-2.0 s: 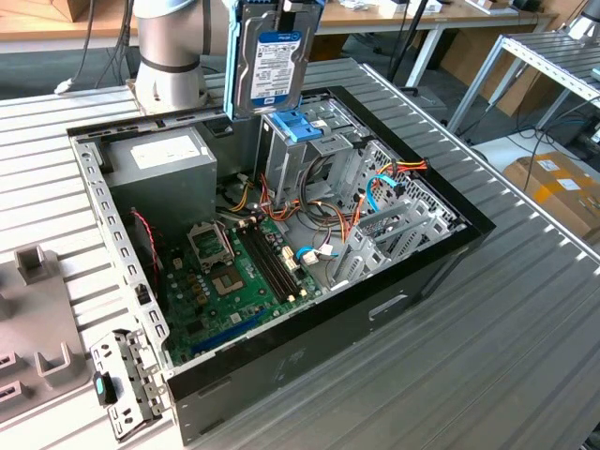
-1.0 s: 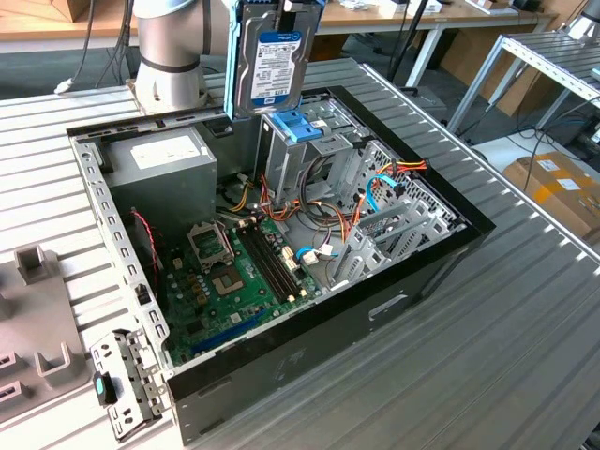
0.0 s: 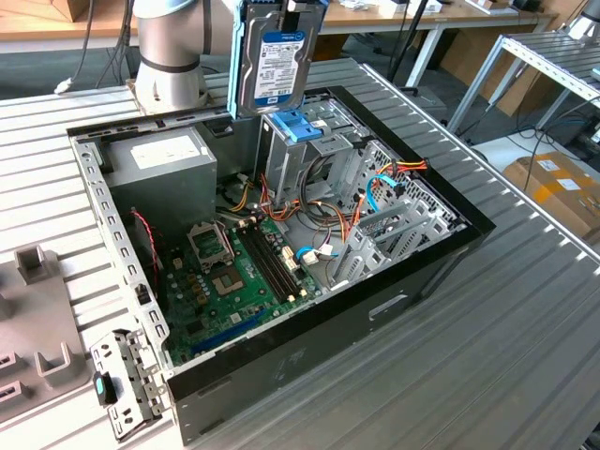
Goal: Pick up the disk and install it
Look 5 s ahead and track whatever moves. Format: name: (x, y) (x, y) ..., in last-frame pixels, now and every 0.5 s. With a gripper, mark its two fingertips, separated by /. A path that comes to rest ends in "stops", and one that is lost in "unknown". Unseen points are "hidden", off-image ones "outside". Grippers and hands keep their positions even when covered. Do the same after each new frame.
hard disk in blue caddy: (275, 56) (276, 56) (278, 56) (280, 56) (282, 56) (284, 56) (286, 56) (290, 55) (303, 53) (311, 53) (317, 54)
gripper: (277, 18)/(287, 29) (281, 18)/(291, 29) (282, 18)/(292, 29) (282, 18)/(292, 29) (284, 18)/(294, 29) (286, 18)/(296, 28) (287, 18)/(297, 28) (290, 18)/(300, 28) (303, 17)/(314, 27) (318, 17)/(328, 26) (325, 16)/(335, 26)

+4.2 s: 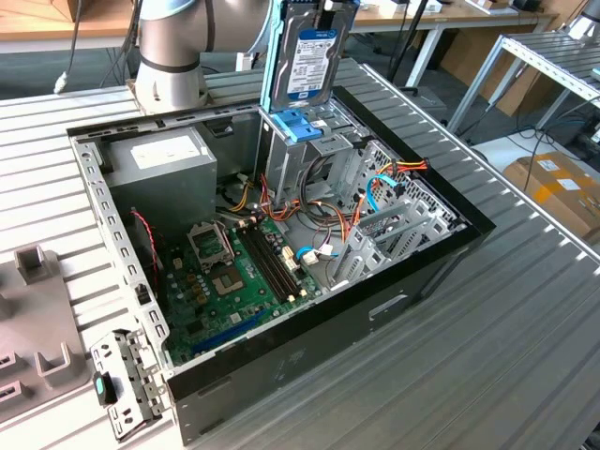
hard disk in blue caddy: (307, 53) (314, 53) (320, 54) (326, 55) (330, 58) (337, 60) (339, 57) (340, 55) (341, 54) stops
gripper: (309, 17)/(319, 27) (323, 16)/(333, 26) (326, 17)/(337, 27) (331, 21)/(342, 30) (335, 24)/(346, 34) (341, 28)/(352, 38) (343, 21)/(354, 31) (345, 13)/(357, 23) stops

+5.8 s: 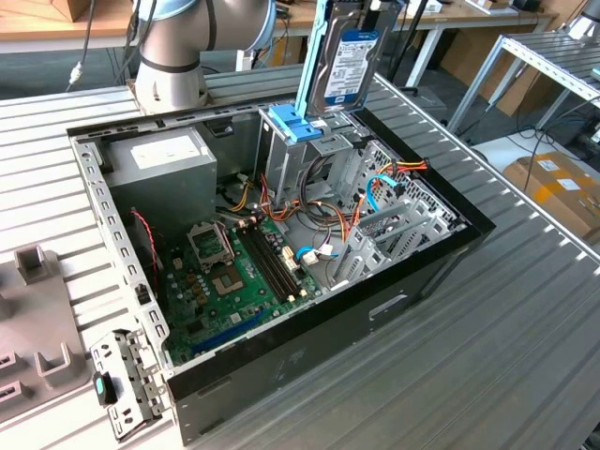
hard disk in blue caddy: (347, 54) (353, 60) (360, 66) (367, 73) (376, 82) (386, 91) (395, 100) (403, 109) (410, 118) (418, 127) (426, 136)
gripper: (353, 19)/(365, 29) (360, 24)/(373, 35) (367, 29)/(380, 40) (374, 35)/(387, 46) (385, 43)/(399, 55) (395, 51)/(409, 63) (408, 61)/(423, 74) (421, 71)/(437, 85) (434, 82)/(451, 96) (446, 91)/(463, 106) (449, 93)/(467, 108)

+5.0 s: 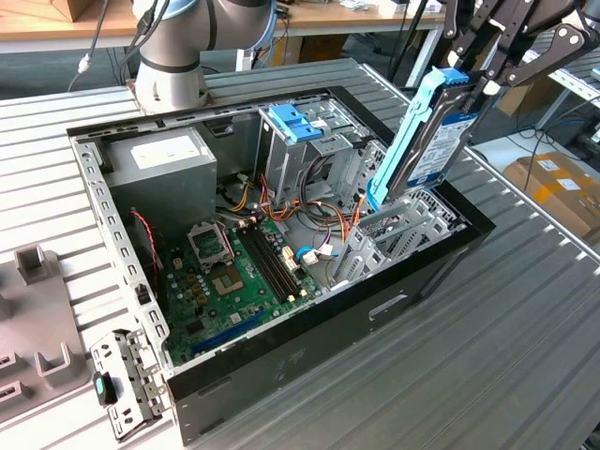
hard disk in blue caddy: (426, 136) (424, 141) (423, 148) (421, 152) (420, 156) (419, 158) (418, 160) (418, 162) (417, 164) stops
gripper: (449, 93)/(467, 108) (447, 98)/(465, 113) (448, 107)/(465, 122) (444, 114)/(461, 129) (444, 114)/(460, 130) (444, 114)/(460, 130) (443, 116)/(459, 131) (440, 121)/(456, 136) (439, 123)/(455, 138) stops

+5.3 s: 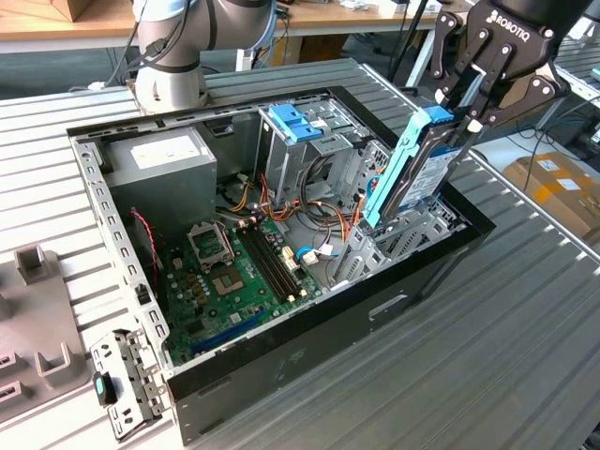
hard disk in blue caddy: (414, 167) (414, 167) (412, 170) (412, 171) (412, 172) (410, 175) (407, 181) (403, 187) (400, 193) (395, 201) (392, 207)
gripper: (437, 127)/(453, 142) (436, 127)/(453, 142) (435, 130)/(451, 145) (435, 130)/(451, 145) (433, 132)/(449, 147) (432, 134)/(448, 149) (428, 140)/(444, 155) (422, 151)/(437, 166) (418, 157)/(433, 172) (414, 164)/(429, 179) (410, 172)/(424, 187)

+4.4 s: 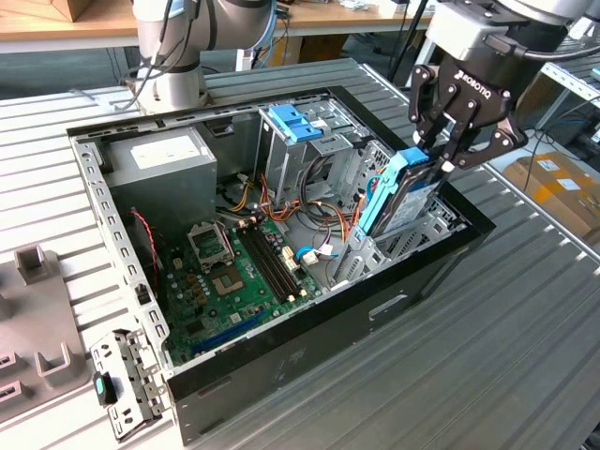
hard disk in blue caddy: (396, 200) (393, 206) (391, 209) (388, 214) (383, 226) (376, 244) stops
gripper: (415, 163)/(429, 178) (410, 171)/(424, 186) (410, 173)/(423, 187) (406, 179)/(420, 193) (403, 185)/(416, 199) (403, 185)/(416, 199) (401, 183)/(418, 202) (396, 187)/(413, 206) (393, 193)/(409, 211) (393, 193)/(409, 212) (390, 198)/(406, 216)

